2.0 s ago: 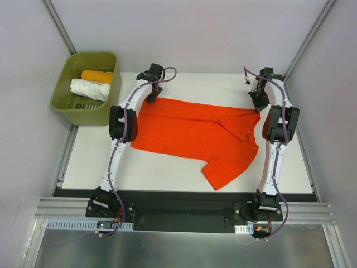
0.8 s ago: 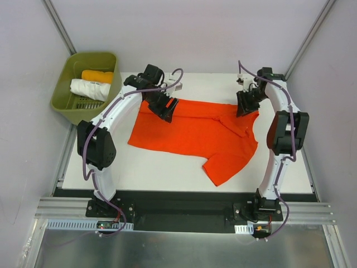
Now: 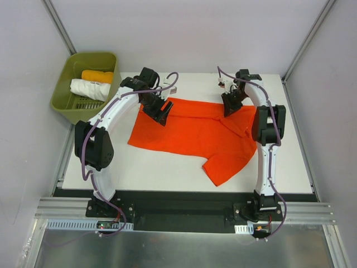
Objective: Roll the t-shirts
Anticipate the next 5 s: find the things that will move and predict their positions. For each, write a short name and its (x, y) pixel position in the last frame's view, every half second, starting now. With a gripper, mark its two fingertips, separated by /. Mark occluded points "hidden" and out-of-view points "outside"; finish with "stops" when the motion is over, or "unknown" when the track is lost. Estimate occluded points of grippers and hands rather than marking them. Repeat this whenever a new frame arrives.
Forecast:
robot's left gripper: (156, 118)/(165, 125) (157, 115)/(166, 122) (155, 114)/(164, 121) (148, 116)/(148, 116) (146, 110)/(146, 110) (144, 108)/(145, 109) (142, 103)/(143, 103) (141, 113)/(142, 114) (141, 114)/(142, 115) (132, 112)/(141, 118) (125, 143)/(133, 151)
robot's right gripper: (225, 116)/(226, 116) (224, 119)/(224, 119) (216, 123)/(221, 122) (247, 117)/(247, 117) (249, 113)/(249, 113) (249, 108)/(251, 107) (262, 106)/(262, 106) (254, 129)/(254, 129) (259, 129)/(260, 129) (266, 109)/(274, 106) (238, 140)/(249, 128)

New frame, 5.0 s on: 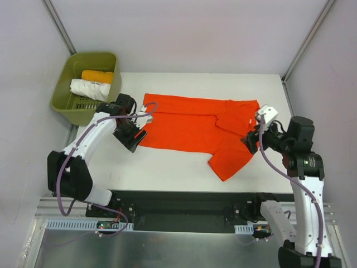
robot's left gripper: (125, 143)/(133, 151) (132, 134)/(138, 138) (129, 135)/(134, 137) (131, 138)/(136, 140) (133, 144)/(134, 144) (133, 145)/(134, 145) (134, 147)/(135, 147) stops
robot's right gripper: (240, 139)/(252, 127) (237, 145)/(246, 135) (236, 142)/(244, 133) (235, 141)/(244, 131) (235, 141)/(244, 132) (227, 179)/(225, 167) (224, 184)/(221, 177) (224, 185)/(221, 180) (226, 185)/(223, 179) (226, 184)/(223, 178) (225, 182)/(223, 178)

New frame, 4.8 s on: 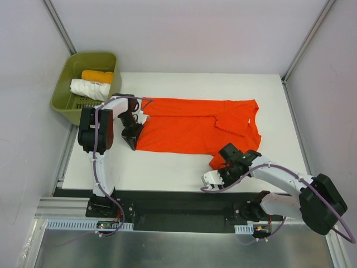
red-orange t-shirt: (202, 131) (202, 131) (201, 130) (200, 128) (199, 125) (199, 121) (200, 120) (200, 119) stops
robot's left gripper: (134, 149)/(135, 149) (134, 149)/(135, 150) (134, 148)/(134, 149) (131, 147)/(132, 147) (133, 140)/(134, 140) (132, 135)/(133, 135) (132, 129)/(133, 129) (134, 122)/(135, 122) (135, 119)/(136, 119) (134, 115)/(136, 115) (126, 110)/(135, 114)
robot's right gripper: (226, 184)/(224, 180) (226, 178)/(226, 178) (232, 169)/(232, 169) (243, 149)/(243, 149) (246, 134)/(246, 134) (250, 117)/(250, 117) (248, 109)/(248, 109) (247, 101)/(247, 101) (246, 100)/(246, 100) (244, 97)/(244, 97) (243, 98)/(251, 91)

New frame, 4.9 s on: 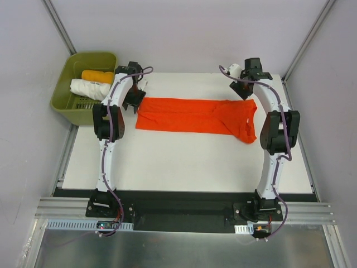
red-orange t-shirt: (200, 117) (200, 117) (200, 117) (200, 117) (196, 122) (194, 124) (193, 126) (192, 128) (191, 131) (189, 133) (189, 134)
robot's left gripper: (126, 110)/(134, 113) (131, 122)/(139, 125) (134, 127)/(140, 129) (138, 129)/(139, 129) (132, 145)/(133, 145) (131, 145)/(131, 146) (132, 143)/(133, 143) (130, 143)/(131, 143) (124, 148)/(124, 148) (120, 142)/(124, 145) (124, 125)/(129, 127)
robot's right gripper: (243, 96)/(249, 90) (242, 126)/(250, 120) (243, 138)/(250, 134) (248, 138)/(249, 137) (251, 152)/(252, 151) (248, 141)/(252, 139) (241, 138)/(246, 136) (244, 141)/(244, 141) (251, 146)/(251, 146) (253, 125)/(256, 123) (242, 106)/(247, 104)

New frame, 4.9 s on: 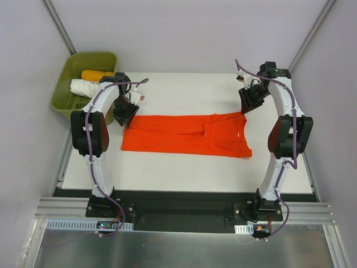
red-orange t-shirt: (189, 135) (189, 134) (189, 133) (189, 132) (189, 131) (190, 130) (190, 129) (190, 128) stops
robot's left gripper: (123, 126)/(128, 129) (125, 128)/(130, 131) (128, 129)/(129, 129) (129, 129)/(129, 129) (129, 129)/(129, 129) (129, 129)/(129, 129) (129, 129)/(130, 129) (130, 129)/(131, 129) (131, 129)/(132, 129) (131, 125)/(131, 126) (129, 122)/(129, 122)
robot's right gripper: (243, 113)/(246, 112) (233, 98)/(239, 96) (225, 109)/(230, 107) (227, 119)/(231, 117) (230, 121)/(233, 119) (230, 123)/(232, 122) (232, 118)/(232, 118) (233, 112)/(233, 112) (232, 105)/(232, 105) (231, 98)/(231, 98) (232, 101)/(232, 101)

